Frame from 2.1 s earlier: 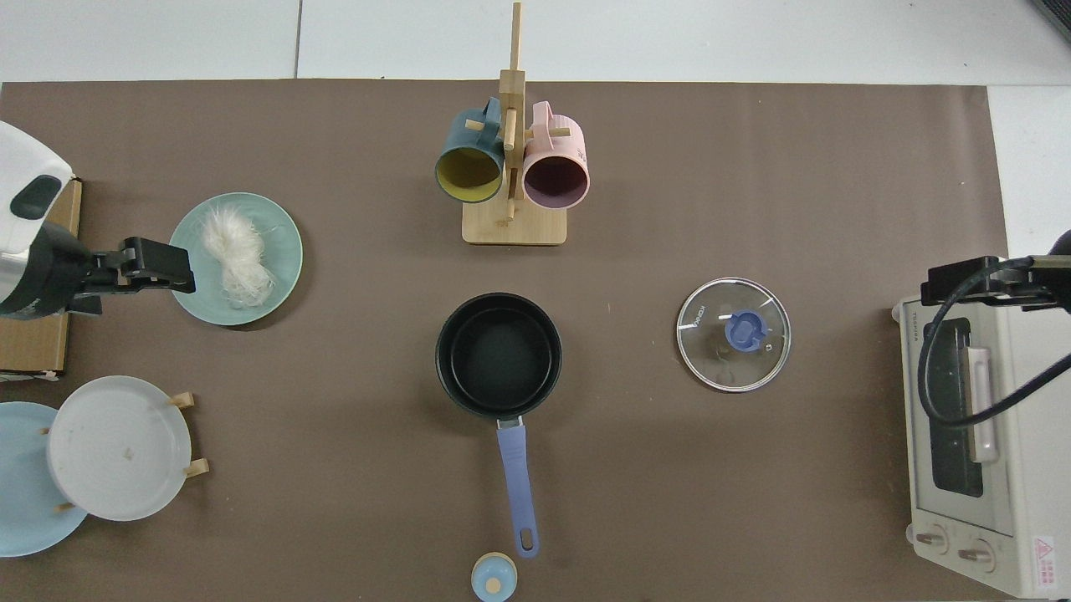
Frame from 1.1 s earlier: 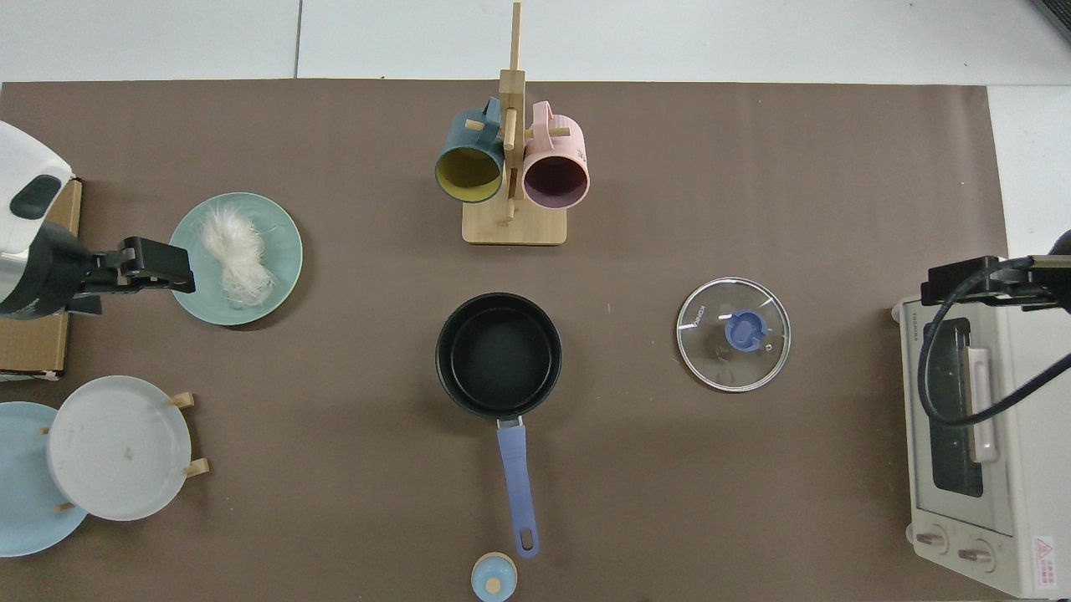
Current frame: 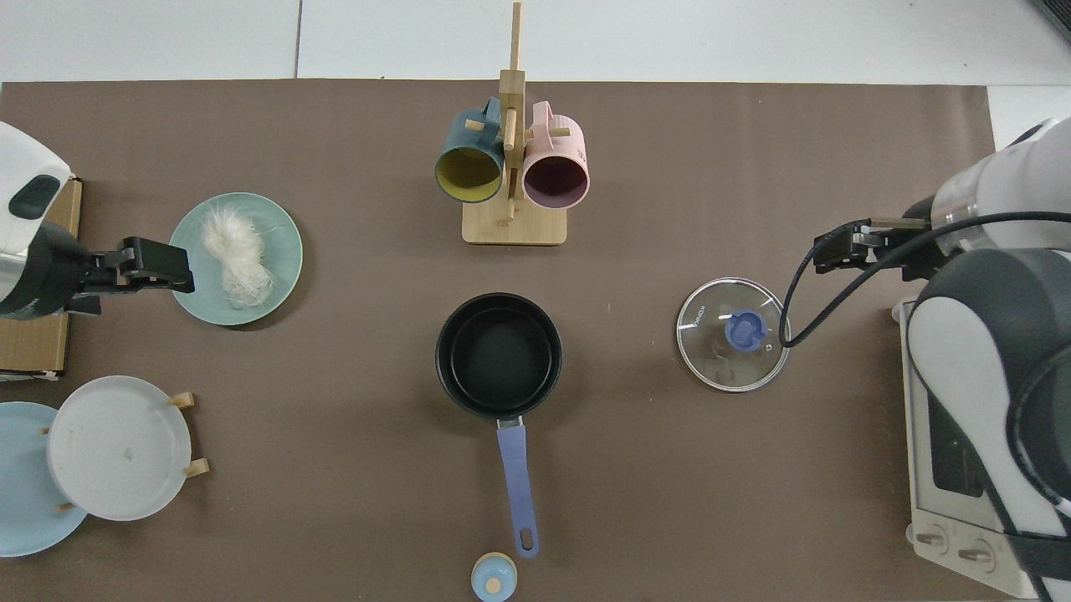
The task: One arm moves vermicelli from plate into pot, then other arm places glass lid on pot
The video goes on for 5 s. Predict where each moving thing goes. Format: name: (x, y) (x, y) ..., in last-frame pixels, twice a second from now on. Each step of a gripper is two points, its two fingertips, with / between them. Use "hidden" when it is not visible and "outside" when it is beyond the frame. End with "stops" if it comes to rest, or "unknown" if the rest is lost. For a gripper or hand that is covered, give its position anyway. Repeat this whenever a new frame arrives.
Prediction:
glass lid with blue knob: (733, 334) (733, 334) (733, 334) (733, 334) (733, 334) (733, 334) (733, 334) (732, 334) (730, 332) (732, 319) (742, 296)
robot's left gripper: (186, 283)/(97, 304) (185, 283)/(97, 304) (185, 283)/(96, 304) (185, 283)/(96, 304) (184, 283)/(96, 304) (186, 283)/(97, 304) (192, 267)/(106, 288) (212, 240)/(139, 259) (220, 221)/(153, 235) (233, 223)/(170, 232) (246, 218)/(185, 226)
robot's right gripper: (916, 272)/(834, 265) (822, 299)/(754, 291) (799, 323)/(737, 313) (776, 334)/(717, 315) (770, 337)/(712, 317) (770, 337)/(712, 317) (771, 335)/(714, 315) (766, 341)/(717, 323) (750, 340)/(724, 330) (745, 330)/(718, 321) (764, 301)/(735, 291)

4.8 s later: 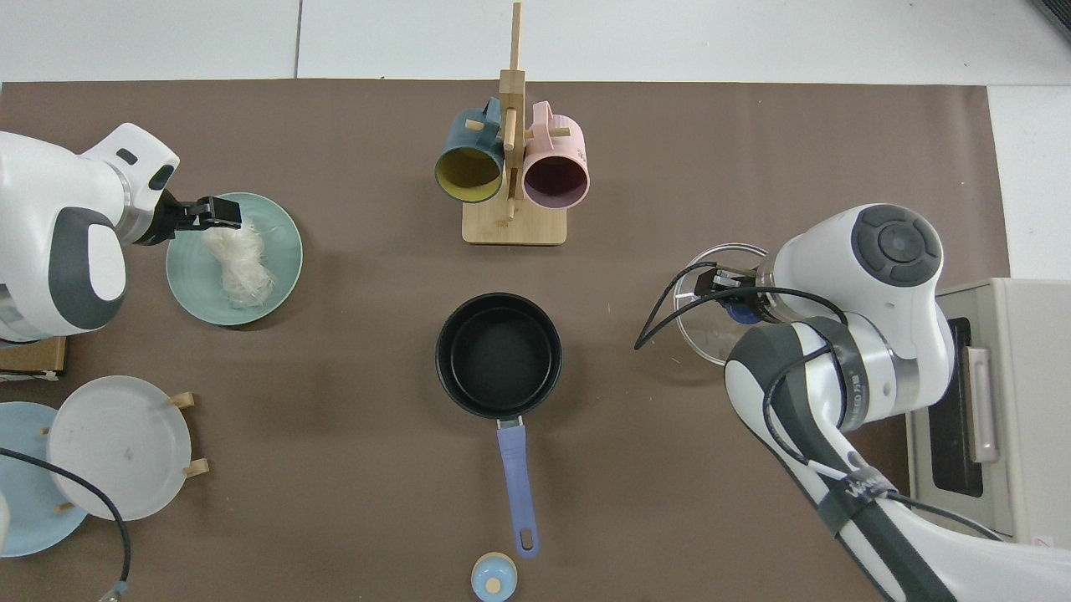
white vermicelli bundle: (239, 256) (239, 256) (239, 256) (241, 261) (254, 263) (361, 274) (476, 325) (512, 376) (519, 389) (519, 389) (506, 366)
glass lid with blue knob: (735, 306) (751, 285) (768, 273) (794, 274) (807, 280) (815, 284) (818, 284) stops
robot's left gripper: (233, 222)/(171, 232) (250, 217)/(189, 225) (260, 226)/(200, 232) (258, 239)/(215, 242) (249, 241)/(221, 246) (350, 229)/(323, 239) (482, 276)/(453, 287) (503, 339)/(476, 348) (513, 351)/(486, 360) (513, 350)/(479, 361) (475, 308)/(409, 326)
robot's right gripper: (753, 313)/(725, 304) (776, 288)/(746, 278) (790, 280)/(759, 269) (822, 280)/(788, 275) (836, 287)/(801, 285) (839, 287)/(804, 285) stops

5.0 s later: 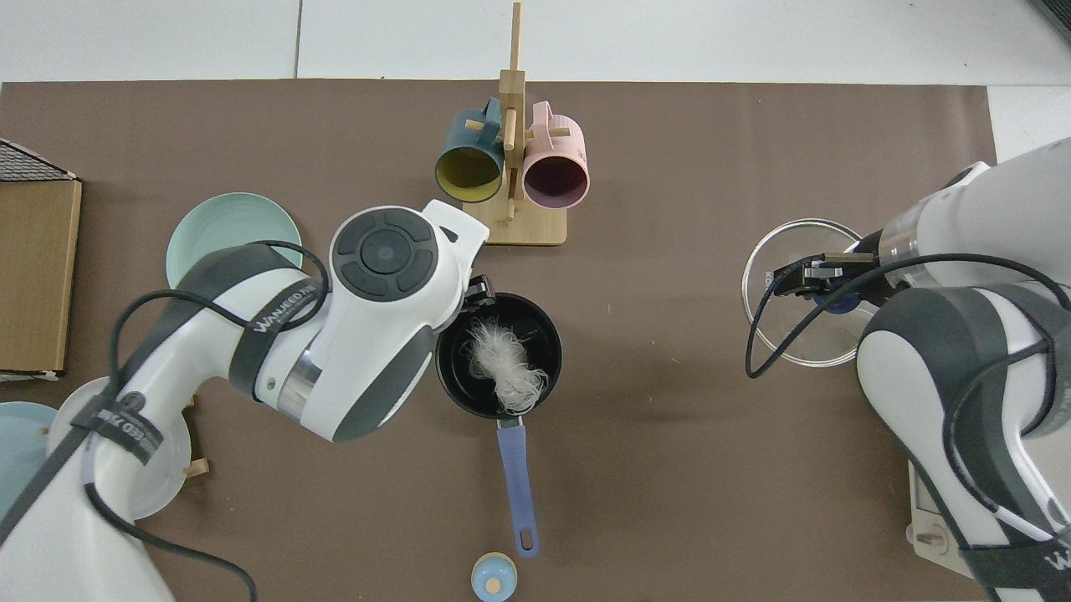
glass lid with blue knob: (815, 293) (714, 320) (633, 335) (542, 336) (495, 338) (496, 345) (500, 350) stops
robot's left gripper: (471, 306)/(404, 324) (327, 256)/(250, 287) (177, 266)/(81, 295) (134, 277)/(41, 309) (88, 298)/outside (101, 300)/(7, 323) (108, 303)/(15, 316) (130, 301)/(36, 311) (119, 300)/(26, 312) stops
robot's right gripper: (839, 296)/(805, 293) (737, 320)/(702, 314) (637, 342)/(603, 333) (553, 333)/(521, 321) (510, 336)/(480, 324) (511, 345)/(483, 334) (521, 353)/(493, 342) stops

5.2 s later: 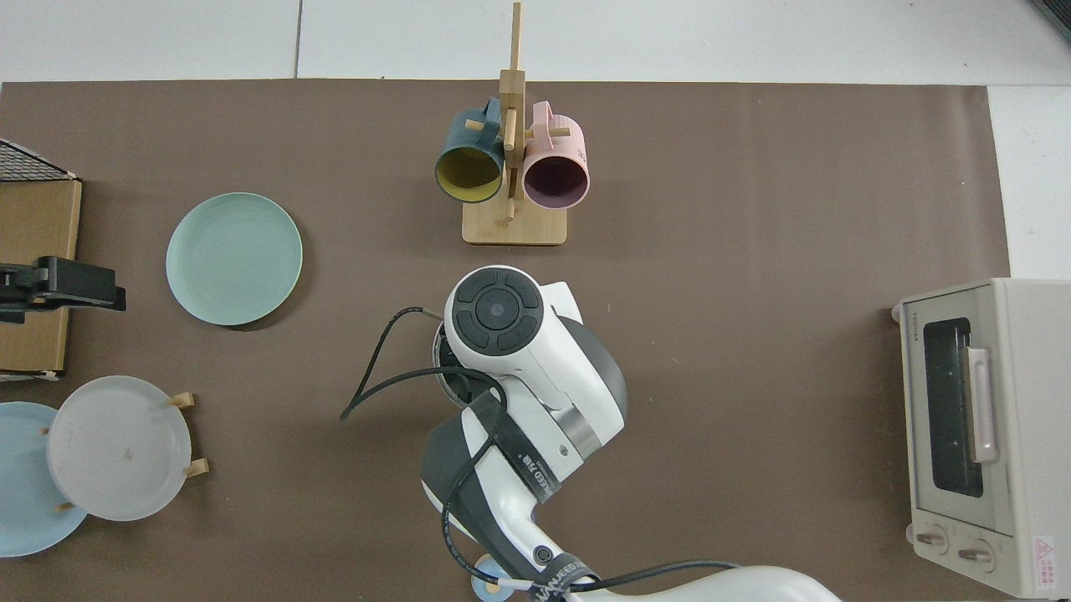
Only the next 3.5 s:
robot's right gripper: (514, 358)/(488, 345) (527, 365)/(473, 339) (538, 356)/(478, 327) (593, 297)/(529, 264) (734, 244)/(659, 225) (877, 229)/(791, 221) (979, 250)/(887, 246) (1052, 275)/(959, 271)

